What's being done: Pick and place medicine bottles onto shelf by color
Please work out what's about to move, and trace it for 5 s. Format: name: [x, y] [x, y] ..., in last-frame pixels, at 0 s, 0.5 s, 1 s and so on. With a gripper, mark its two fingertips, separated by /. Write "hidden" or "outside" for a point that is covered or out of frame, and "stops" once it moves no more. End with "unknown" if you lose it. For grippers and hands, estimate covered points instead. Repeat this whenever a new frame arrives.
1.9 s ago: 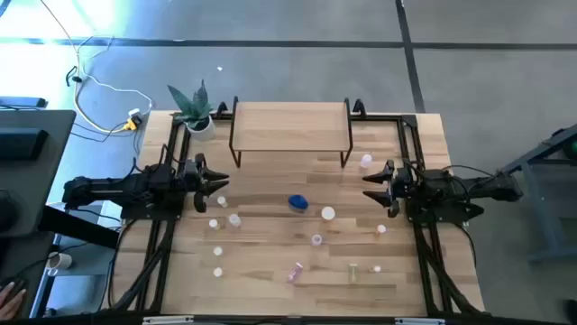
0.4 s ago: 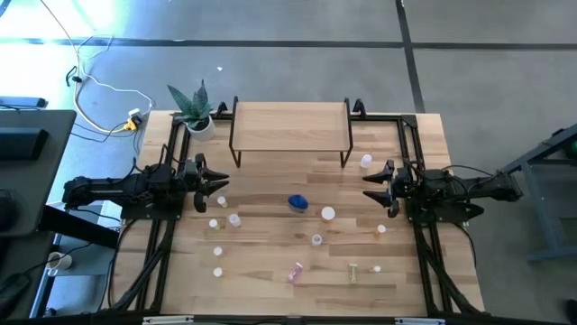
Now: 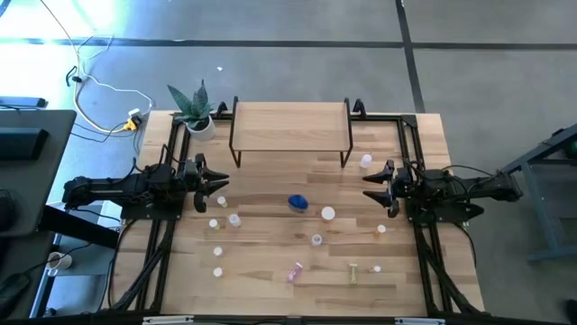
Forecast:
robot's right gripper: [362, 191]/[361, 179] [362, 191]/[361, 179] [362, 191]/[362, 177] [363, 186]/[363, 174] [377, 162]/[374, 155] [382, 150]/[380, 144] [354, 161]/[357, 152] [325, 177]/[327, 164] [305, 177]/[309, 164] [298, 190]/[304, 175] [293, 204]/[298, 189]

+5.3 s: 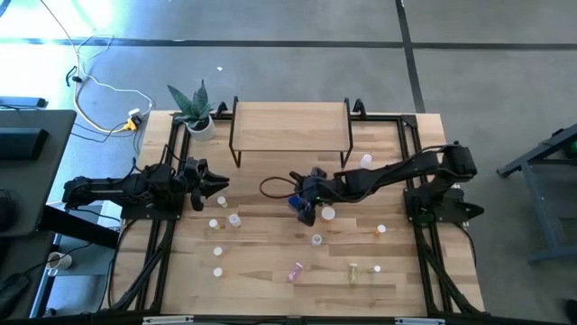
blue-capped bottle: [298, 203] [298, 203] [297, 203] [293, 195] [290, 164] [302, 129] [320, 108] [330, 105] [331, 109] stops
robot's left gripper: [230, 181]/[229, 185] [230, 181]/[229, 185] [230, 181]/[229, 185] [230, 183]/[229, 187] [230, 183]/[229, 187] [230, 179]/[229, 186] [229, 176]/[229, 183] [229, 176]/[229, 181] [229, 176]/[229, 181] [229, 176]/[229, 182] [225, 170]/[224, 177]
robot's right gripper: [292, 206]/[297, 191] [293, 210]/[299, 196] [294, 207]/[298, 199] [290, 199]/[293, 191] [287, 168]/[290, 159] [304, 127]/[307, 118] [317, 110]/[320, 101] [330, 109]/[333, 102] [329, 112]/[333, 104] [329, 109]/[335, 97] [326, 90]/[333, 78]

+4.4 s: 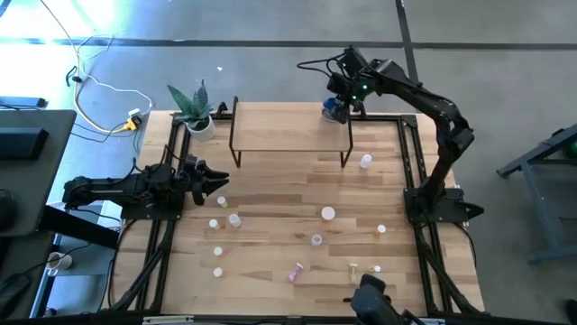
small white-capped yellowish vial: [223, 202] [223, 202] [223, 202] [223, 202] [223, 202] [223, 202] [223, 202] [223, 202] [223, 202] [226, 193] [235, 159]
robot's left gripper: [229, 176]/[229, 182] [226, 172]/[226, 178] [222, 171]/[222, 180] [225, 181]/[227, 190] [225, 191]/[227, 201] [221, 190]/[224, 201] [221, 194]/[224, 205] [220, 196]/[223, 205] [223, 198]/[225, 203] [230, 197]/[231, 202] [240, 161]/[242, 167]
robot's right gripper: [329, 112]/[335, 101] [326, 93]/[333, 81] [326, 81]/[334, 69] stops

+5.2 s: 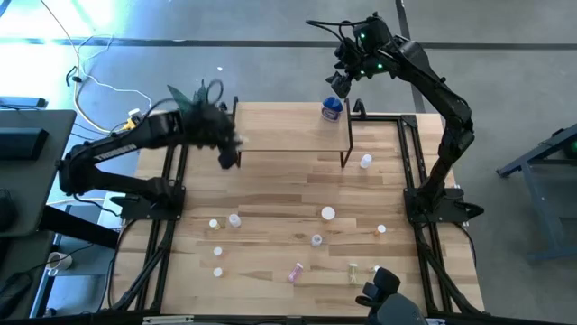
small white-capped yellowish vial: [238, 139] [243, 97] hidden hidden hidden hidden hidden hidden [248, 118] stops
robot's left gripper: [240, 135]/[242, 141] [241, 96]/[246, 101] [244, 112]/[248, 116] [244, 114]/[248, 118] [244, 113]/[249, 118] [246, 115]/[250, 119] [247, 111]/[254, 117] [240, 102]/[248, 109] [245, 124]/[251, 132] [255, 150]/[261, 159] [258, 185]/[260, 196]
robot's right gripper: [326, 80]/[334, 68] [326, 80]/[334, 68] [326, 80]/[334, 68] [328, 78]/[337, 67] [327, 80]/[336, 68] [327, 80]/[336, 68] [327, 80]/[336, 68] [334, 85]/[342, 73] [348, 116]/[353, 105] [352, 150]/[357, 139] [348, 184]/[353, 171]

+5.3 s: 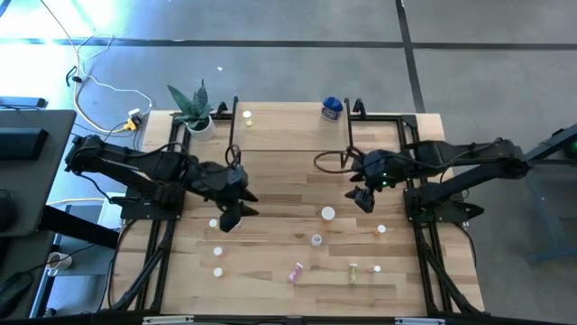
robot's left gripper: [258, 201]/[259, 213] [256, 207]/[257, 219] [255, 209]/[255, 221] [255, 209]/[255, 221] [255, 209]/[255, 221] [256, 206]/[256, 218] [257, 183]/[258, 195] [253, 159]/[257, 169] [250, 140]/[255, 149] [248, 134]/[253, 142] [248, 136]/[254, 144]
robot's right gripper: [345, 196]/[349, 182] [333, 208]/[337, 193] [330, 218]/[332, 203] [326, 222]/[327, 207] [326, 221]/[328, 210] [324, 217]/[326, 206] [318, 185]/[321, 175] [322, 143]/[327, 134] [331, 135]/[336, 126] stops

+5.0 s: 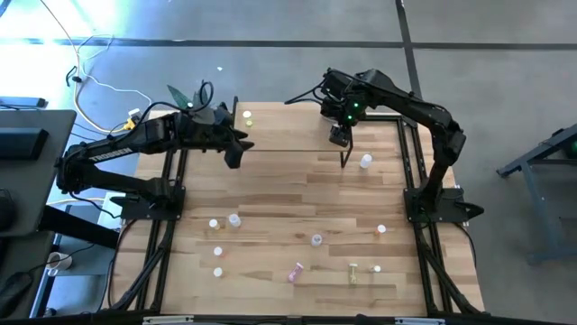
white medicine bottle: [234, 220] [234, 220] [234, 220] [234, 220] [234, 220] hidden hidden hidden hidden [250, 165] [247, 130]
robot's left gripper: [248, 136]/[254, 144] [246, 139]/[252, 148] [234, 161]/[241, 171] [227, 190]/[235, 199] [227, 207]/[235, 216] [231, 211]/[239, 221] [231, 215]/[238, 224] [232, 219]/[236, 225] [241, 203]/[245, 210] [248, 154]/[252, 161] [240, 132]/[245, 139]
robot's right gripper: [334, 138]/[338, 126] [332, 137]/[337, 125] [331, 130]/[338, 119] [329, 122]/[338, 112] [324, 128]/[333, 118] [323, 129]/[332, 119] [323, 129]/[332, 119] [324, 129]/[332, 119] [324, 129]/[332, 119] [325, 125]/[334, 114] [332, 112]/[342, 101]

